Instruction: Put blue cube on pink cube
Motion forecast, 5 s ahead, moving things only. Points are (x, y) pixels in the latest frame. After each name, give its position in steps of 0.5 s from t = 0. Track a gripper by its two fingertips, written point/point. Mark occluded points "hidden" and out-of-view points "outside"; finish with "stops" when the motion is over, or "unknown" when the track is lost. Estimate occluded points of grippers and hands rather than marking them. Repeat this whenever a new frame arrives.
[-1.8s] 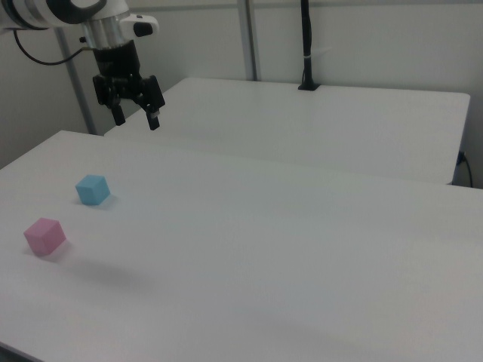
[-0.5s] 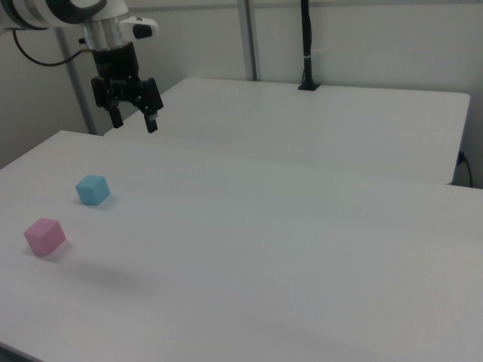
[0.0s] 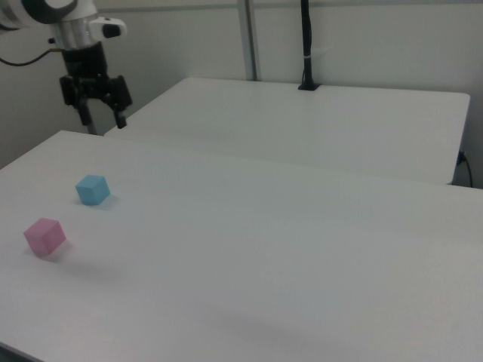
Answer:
blue cube: (93, 190) (93, 190) (93, 190) (93, 190) (93, 190) (93, 190) (92, 190) (89, 180) (84, 164) (75, 153) (58, 151)
gripper: (124, 129)/(92, 126) (70, 128)/(41, 125) (54, 143)/(26, 140) (70, 151)/(43, 148) (90, 175)/(65, 173) (96, 183)/(71, 182) (100, 191)/(77, 189) (98, 191)/(83, 190) (93, 168)/(77, 167) (87, 149)/(71, 147) (82, 135)/(66, 134)

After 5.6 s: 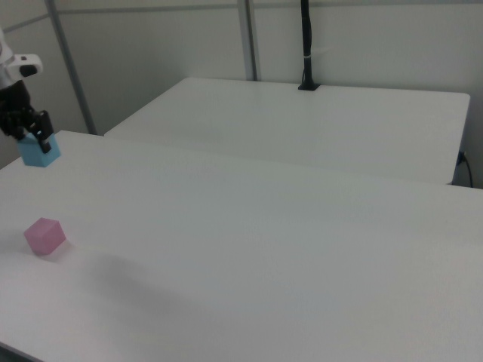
blue cube: (39, 149) (36, 172) (32, 194) (30, 214) (32, 215) stops
gripper: (48, 151)/(30, 150) (24, 186)/(6, 184) (30, 206)/(13, 202) (37, 215)/(20, 211) (43, 218)/(26, 216) (46, 216)/(20, 212) (43, 200)/(17, 196) (33, 162)/(7, 160) (82, 135)/(52, 135) (144, 129)/(110, 126) (158, 133)/(124, 129)

